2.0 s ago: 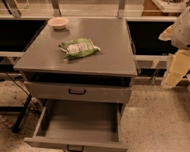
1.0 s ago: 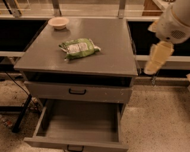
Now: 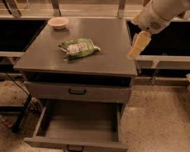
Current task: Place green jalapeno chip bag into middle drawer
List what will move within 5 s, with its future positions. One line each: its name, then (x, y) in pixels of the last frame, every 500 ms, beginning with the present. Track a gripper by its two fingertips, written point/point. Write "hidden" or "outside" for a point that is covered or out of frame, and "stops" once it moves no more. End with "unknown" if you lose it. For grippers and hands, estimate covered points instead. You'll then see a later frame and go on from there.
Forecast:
robot gripper with yellow fingers: (130, 57)/(132, 22) (129, 55)/(129, 23) (127, 54)/(126, 23) (125, 53)/(125, 23) (118, 49)/(121, 22) (110, 45)/(113, 20) (106, 45)/(110, 19) (106, 48)/(111, 20) (104, 48)/(110, 20) (101, 45)/(108, 15) (91, 38)/(97, 7)

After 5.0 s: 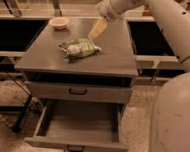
robot gripper with yellow fingers: (91, 38)/(97, 7) (90, 37)/(96, 7) (88, 40)/(94, 9) (90, 41)/(94, 10) (88, 44)/(91, 13) (86, 47)/(88, 17) (85, 49)/(86, 19) (82, 52)/(82, 24) (77, 58)/(78, 30) (76, 59)/(76, 31) (76, 58)/(76, 34)

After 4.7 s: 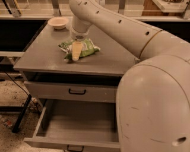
green jalapeno chip bag: (79, 49) (79, 48) (79, 47) (80, 46) (79, 45) (79, 44) (84, 39) (96, 34) (115, 35) (113, 36) (112, 37)
robot gripper with yellow fingers: (75, 60)/(76, 32) (76, 57)/(76, 35) (76, 54)/(76, 39) (76, 51)/(76, 41) (76, 48)/(76, 43) (76, 47)/(77, 43) (81, 41)/(82, 37) (91, 35)/(92, 31) (107, 36)/(109, 31) (106, 37)/(108, 32) (104, 39)/(107, 34)

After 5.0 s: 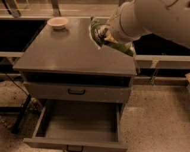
green jalapeno chip bag: (112, 37) (108, 54) (104, 72) (103, 72) (98, 87) (95, 105) (94, 116) (94, 117) (95, 122) (96, 126) (96, 123)
robot gripper with yellow fingers: (104, 39)/(107, 34) (101, 56)/(103, 51) (97, 74)/(99, 69) (95, 75)/(97, 69) (91, 90)/(93, 84) (89, 107)/(90, 102) (88, 118)/(90, 113) (89, 120)/(90, 115) (89, 125)/(91, 121) (90, 128)/(91, 123) (90, 125)/(92, 121)

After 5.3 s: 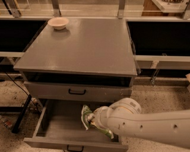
green jalapeno chip bag: (96, 121) (95, 121) (93, 118) (92, 117) (92, 120) (92, 123) (92, 124) (91, 126) (90, 128) (90, 128) (90, 129)
robot gripper with yellow fingers: (91, 123)/(92, 119) (89, 122)/(91, 118) (88, 119)/(90, 115) (87, 117)/(89, 113) (87, 120)/(89, 116) (87, 123)/(89, 119) (88, 123)/(89, 119) (86, 125)/(88, 122) (85, 127)/(87, 124) (85, 128)/(87, 125) (85, 130)/(87, 126)

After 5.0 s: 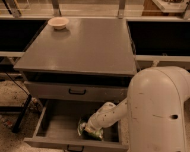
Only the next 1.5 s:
robot gripper with yellow fingers: (85, 130)/(87, 126) (85, 130)/(87, 126) (84, 133)/(88, 124) (83, 137)/(89, 122)

